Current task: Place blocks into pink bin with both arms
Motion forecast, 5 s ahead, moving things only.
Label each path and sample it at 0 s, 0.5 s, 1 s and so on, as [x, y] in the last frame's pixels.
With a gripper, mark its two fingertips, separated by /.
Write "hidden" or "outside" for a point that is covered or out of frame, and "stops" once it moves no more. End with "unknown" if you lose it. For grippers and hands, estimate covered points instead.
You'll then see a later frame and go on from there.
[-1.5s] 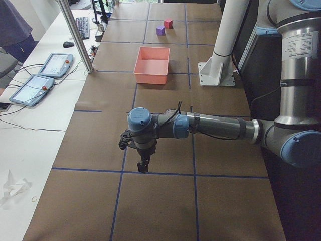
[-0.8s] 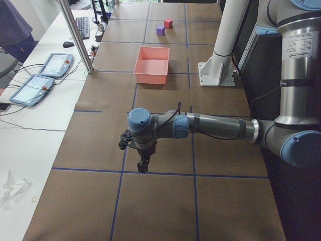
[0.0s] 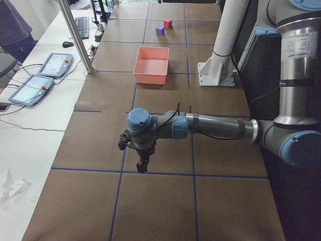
purple block: [160, 31] [160, 31] [160, 31] [160, 31] [160, 30] [159, 30] [157, 32] [154, 35] [153, 45] [153, 61] [149, 64]
robot's left gripper: [146, 171]/[153, 154] [146, 171]/[153, 154] [146, 171]/[153, 154] [146, 171]/[153, 154] [146, 171]/[153, 154] [146, 171]/[153, 154] [146, 170]/[153, 153] [141, 161]/[149, 146] [131, 151]/[141, 138] [129, 144]/[139, 131] [136, 139]/[144, 127]
robot's right gripper: [161, 7]/[157, 3] [162, 17]/[156, 14] [164, 23]/[157, 21] [166, 27]/[159, 25] [166, 31]/[159, 29] [164, 33]/[159, 31] [159, 33]/[156, 30] [152, 34]/[152, 31] [152, 44]/[154, 41] [153, 51]/[156, 46] [151, 40]/[152, 34]

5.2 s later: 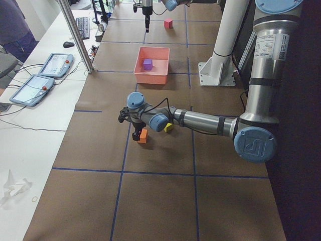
orange block: [142, 136] [142, 136] [142, 136] [137, 123] [132, 110] [138, 98] [148, 86] [159, 74] [157, 75] stops
robot's left gripper: [138, 140]/[144, 127] [141, 142]/[146, 129] [142, 141]/[146, 128] [143, 136]/[146, 128] [134, 123]/[137, 115] [133, 89]/[134, 82] [146, 67]/[146, 61] [153, 63]/[154, 55] stops
robot's right gripper: [149, 35]/[149, 30] [147, 29]/[147, 24] [147, 29]/[147, 24] [148, 29]/[147, 24] [149, 28]/[148, 23] [154, 18]/[151, 14] [162, 10]/[158, 6] [166, 11]/[161, 7] [168, 15]/[162, 12] [171, 20]/[165, 18] [173, 24]/[167, 22]

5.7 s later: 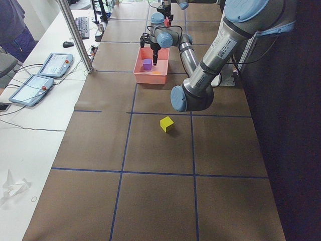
red block: [167, 22] [163, 22] [158, 24] [156, 32] [161, 51] [163, 58] stops
robot's left gripper: [155, 66]/[156, 57] [153, 76]/[156, 67] [147, 88]/[154, 79] [141, 101]/[150, 93] [144, 113]/[154, 104] [149, 115]/[160, 107] [155, 122]/[166, 115] [158, 125]/[169, 118] [163, 126]/[173, 118] [166, 127]/[175, 120] [166, 122]/[173, 117]
robot's right gripper: [171, 25]/[167, 23] [166, 25]/[164, 23] [158, 24]/[157, 21] [157, 33]/[158, 30] [162, 47]/[165, 42] [163, 44]/[165, 38] [158, 32]/[160, 27] [157, 29]/[159, 24] [157, 29]/[159, 24] [158, 29]/[159, 24] [155, 24]/[155, 19]

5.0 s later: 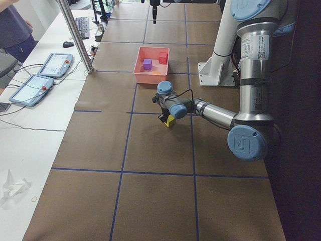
yellow block: [169, 120] [164, 97] [160, 74] [157, 60] [157, 63] stops
robot's left gripper: [166, 122]/[173, 117] [159, 108]/[165, 104] [153, 80]/[158, 75] [156, 58]/[159, 53] [158, 56]/[161, 49] [157, 64]/[161, 56] [141, 85]/[148, 77] [130, 119]/[138, 107] [141, 152]/[148, 137] [147, 162]/[152, 147] [151, 166]/[155, 150]
robot's right gripper: [155, 24]/[155, 19] [153, 14]/[150, 10] [156, 5]/[152, 2] [164, 1]/outside outside outside outside [169, 0]/outside [168, 3]/outside stops

